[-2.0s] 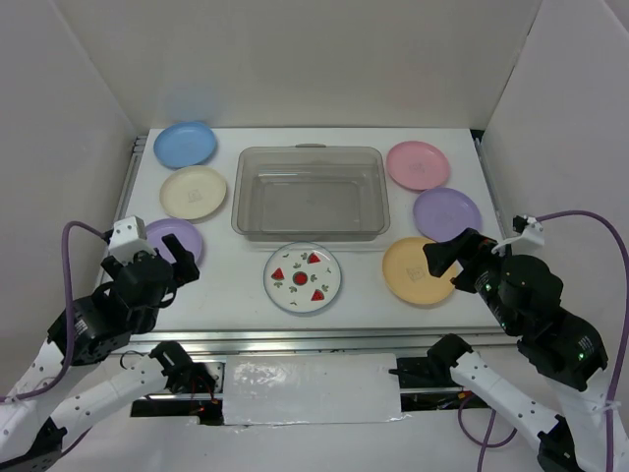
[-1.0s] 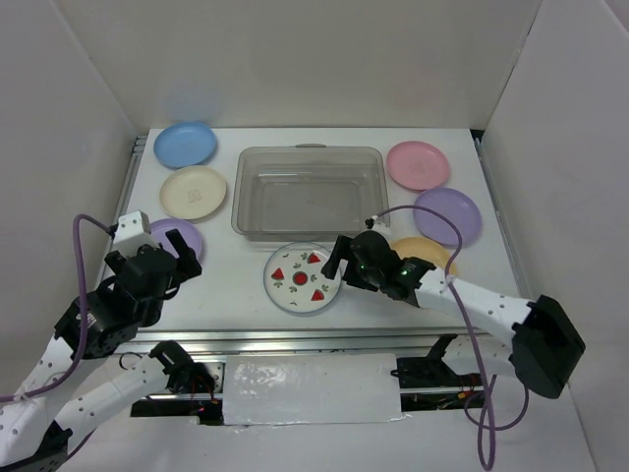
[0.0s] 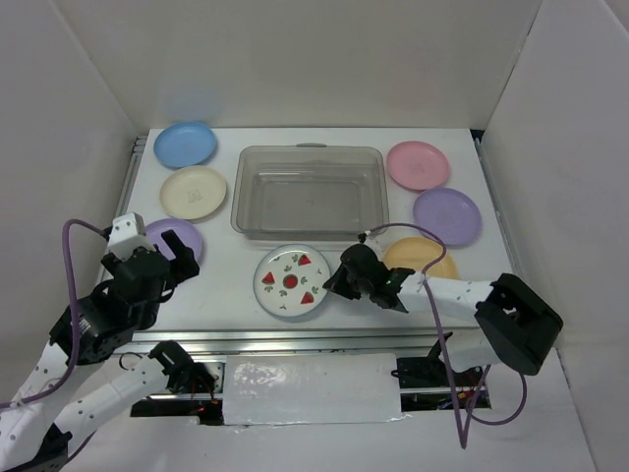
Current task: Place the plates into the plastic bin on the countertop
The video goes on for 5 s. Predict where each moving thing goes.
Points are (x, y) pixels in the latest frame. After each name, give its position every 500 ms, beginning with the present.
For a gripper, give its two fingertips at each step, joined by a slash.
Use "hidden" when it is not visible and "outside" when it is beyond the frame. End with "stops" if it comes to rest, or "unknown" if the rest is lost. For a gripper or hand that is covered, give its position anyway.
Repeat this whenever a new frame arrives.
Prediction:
white watermelon-pattern plate: (293, 281) (291, 316) (316, 217) (319, 194) (313, 200) stops
purple plate: (170, 247) (167, 248) (167, 248) (167, 248) (167, 248) (167, 248) (167, 252) (167, 250) (164, 246) (173, 220) (271, 122)
robot's left gripper: (155, 262)/(192, 248) (142, 267)/(178, 250) (144, 266)/(180, 250) (146, 265)/(183, 250) (150, 264)/(187, 249) (158, 265)/(194, 247) (141, 284)/(150, 250) (146, 289)/(152, 259) (152, 279)/(152, 277) (122, 264)/(122, 264) (245, 139)/(246, 139)
robot's right gripper: (326, 287)/(326, 287) (326, 311)/(326, 311) (346, 237)/(346, 237) (352, 186)/(352, 186) (332, 189)/(346, 198) (329, 158)/(355, 172) (318, 205)/(342, 205) (322, 234)/(342, 229) (328, 232)/(347, 227) (340, 228)/(359, 225) (365, 211)/(388, 216)

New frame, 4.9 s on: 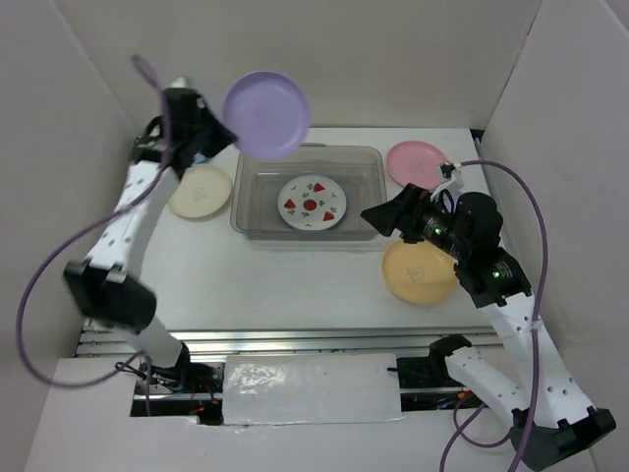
purple plate: (266, 115) (310, 178) (310, 194) stops
cream plate: (199, 191) (199, 191) (199, 191) (199, 191) (199, 191) (198, 190) (192, 183) (264, 170) (310, 184) (310, 195) (312, 196)
robot's left gripper: (234, 139)/(234, 139) (280, 187)/(281, 187) (273, 202)/(295, 194) (229, 177)/(256, 159) (158, 223)/(175, 199) (170, 217)/(177, 208) (167, 214)/(167, 214) (254, 150)/(254, 150) (284, 194)/(287, 193) (264, 185)/(293, 175) (221, 219)/(254, 211)
robot's right gripper: (364, 211)/(386, 216) (380, 211)/(402, 219) (378, 213)/(400, 220) (378, 213)/(401, 221) (389, 223)/(412, 234) (390, 226)/(413, 236) (392, 224)/(415, 233) (410, 220)/(432, 238) (431, 227)/(451, 251) (444, 234)/(464, 262) (442, 265)/(459, 295)

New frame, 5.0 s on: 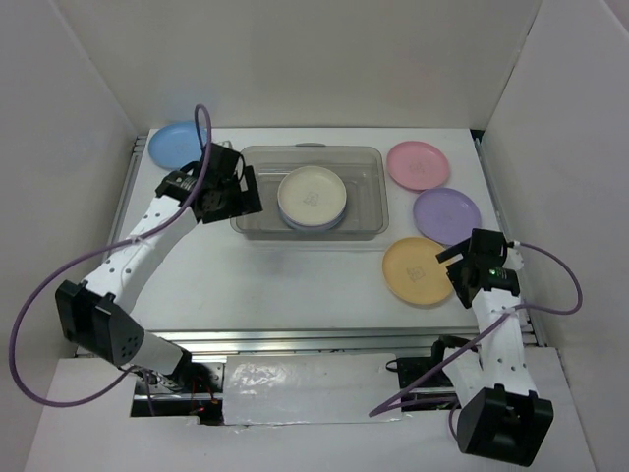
orange plate: (420, 270) (420, 270) (420, 260) (425, 226) (359, 194) (311, 192) stops
blue plate: (180, 146) (180, 146) (180, 146) (180, 146) (180, 146) (180, 146) (180, 146) (180, 146) (180, 146) (181, 148) (201, 154)
robot's left gripper: (224, 216)/(258, 208) (208, 228)/(241, 221) (206, 224)/(238, 215) (201, 226)/(234, 216) (173, 220)/(202, 203) (172, 231)/(201, 215) (173, 226)/(202, 211) (172, 208)/(187, 183) (169, 183)/(175, 157) (170, 171)/(173, 162) (173, 187)/(173, 187)
robot's right gripper: (442, 262)/(459, 293) (433, 279)/(448, 308) (435, 289)/(435, 289) (449, 267)/(449, 267) (385, 203)/(385, 203) (342, 203)/(342, 203) (330, 173)/(357, 188) (329, 208)/(357, 214) (315, 259)/(334, 257) (318, 257)/(337, 253) (348, 228)/(369, 230)

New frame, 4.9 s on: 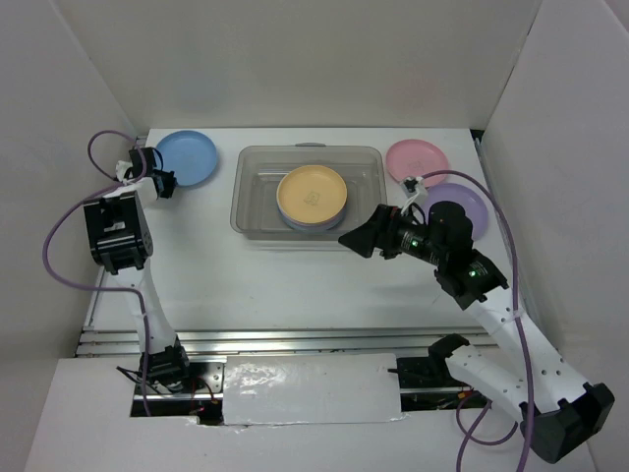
blue plate: (186, 158) (277, 134) (314, 168) (314, 190) stops
purple plate: (454, 211) (454, 211) (454, 211) (454, 211) (454, 211) (454, 211) (452, 212) (446, 198) (388, 175) (317, 176) (313, 191)
robot's left gripper: (174, 183)/(174, 182) (231, 121)/(231, 121) (291, 188)/(291, 188) (261, 178)/(290, 168) (204, 183)/(238, 173) (184, 232)/(217, 222) (177, 228)/(209, 217) (170, 229)/(202, 216) stops
robot's right gripper: (341, 237)/(361, 236) (414, 214)/(432, 238) (446, 212)/(462, 240) (446, 215)/(462, 242) (457, 226)/(469, 256) (458, 225)/(467, 250) (460, 235)/(464, 245) (460, 242)/(460, 242) (418, 174)/(418, 174) (344, 194)/(344, 194) (346, 170)/(371, 188)

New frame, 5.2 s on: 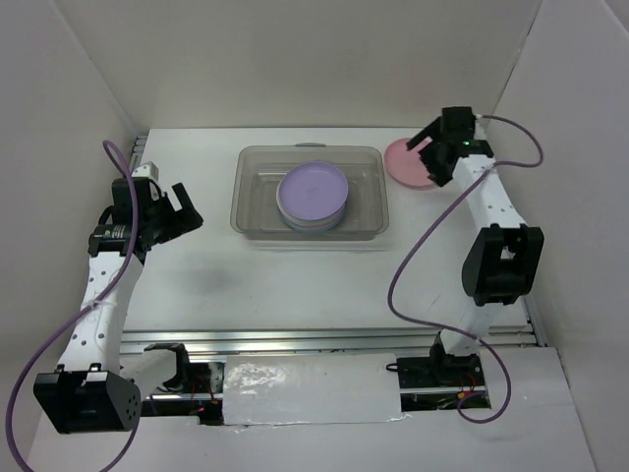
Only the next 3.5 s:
pink plate: (415, 162) (415, 162) (415, 162) (410, 146) (381, 129) (319, 172) (312, 190) (312, 190)
robot's left gripper: (169, 231)/(200, 218) (168, 231)/(199, 218) (168, 231)/(199, 218) (168, 231)/(200, 218) (169, 232)/(200, 219) (169, 234)/(200, 220) (168, 234)/(200, 221) (133, 236)/(168, 218)
robot's right gripper: (408, 151)/(428, 176) (432, 170)/(448, 191) (437, 177)/(443, 186) (437, 189)/(437, 189) (411, 147)/(411, 147) (350, 181)/(350, 181) (337, 181)/(366, 193) (410, 187)/(447, 199)

